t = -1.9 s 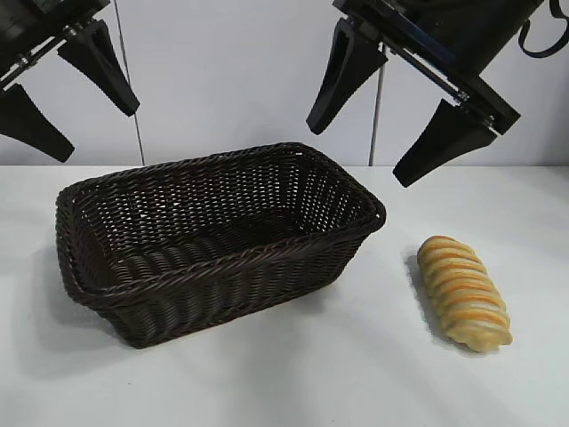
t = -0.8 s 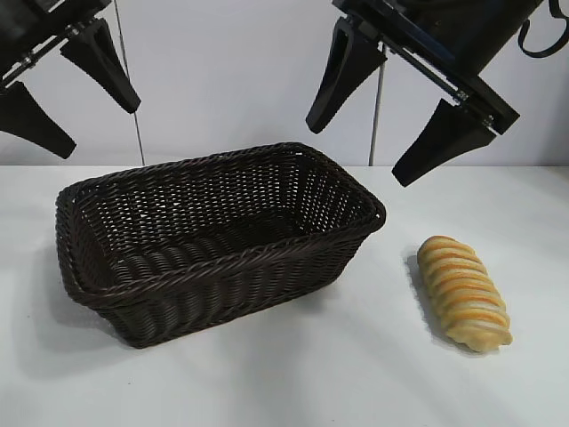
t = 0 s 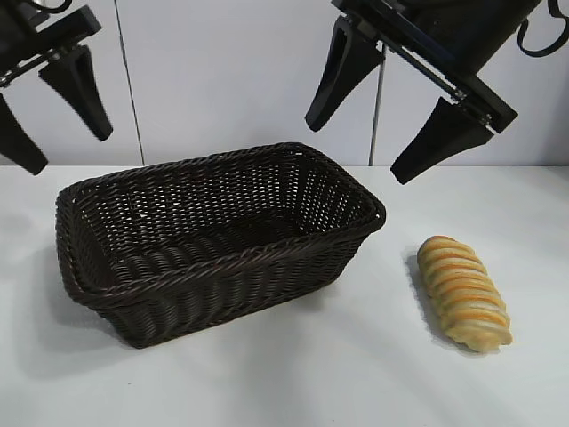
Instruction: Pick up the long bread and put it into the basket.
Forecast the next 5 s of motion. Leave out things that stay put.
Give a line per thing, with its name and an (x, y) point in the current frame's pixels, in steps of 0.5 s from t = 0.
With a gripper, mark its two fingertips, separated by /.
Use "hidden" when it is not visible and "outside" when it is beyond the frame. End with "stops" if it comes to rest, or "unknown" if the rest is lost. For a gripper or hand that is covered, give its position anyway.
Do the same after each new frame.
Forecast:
dark wicker basket: (216, 242) (216, 242) (216, 242) (216, 242) (219, 254) (213, 251) (208, 248) (203, 246) (191, 245) (183, 245) (183, 245)
left gripper: (41, 170)/(107, 136) (13, 185)/(83, 166) (31, 255)/(101, 235) (49, 272)/(114, 249) (78, 286)/(108, 275) (83, 275)/(112, 264) (88, 264)/(116, 254) (92, 253)/(120, 243) (69, 261)/(116, 242) (42, 239)/(107, 212) (12, 162)/(88, 130)

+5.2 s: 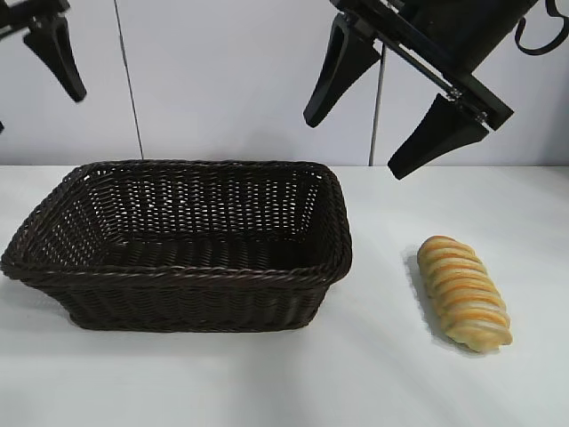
long ridged bread: (463, 293) (463, 293) (463, 293) (463, 293) (463, 293) (463, 293) (463, 293) (465, 292) (467, 292) (470, 289) (483, 194)
right gripper: (309, 122)/(394, 173) (309, 122)/(394, 173) (313, 127)/(398, 176) (314, 129)/(400, 176) (316, 130)/(401, 177) outside (492, 90)/(567, 100) (484, 138)/(548, 145) (470, 219)/(514, 220) (457, 294)/(481, 289) (466, 198)/(491, 194)

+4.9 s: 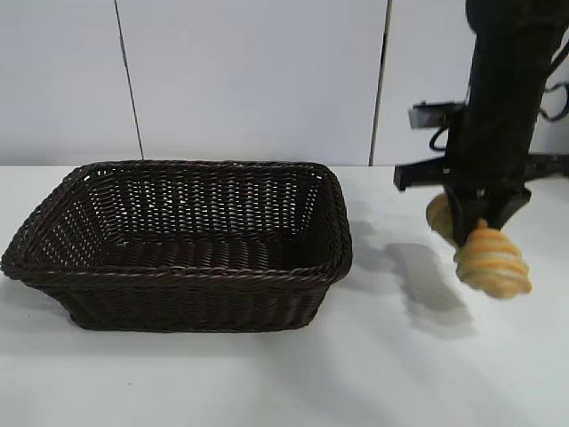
long ridged bread: (478, 244) (499, 38) (309, 12) (253, 125) (207, 202) (177, 223) (159, 238) stops
right gripper: (462, 249)/(486, 244) (479, 34)/(504, 35) (297, 0)/(320, 2) (243, 123)/(264, 122) (200, 189)/(233, 185) (174, 166)/(239, 161) (158, 153)/(243, 147) outside outside outside outside

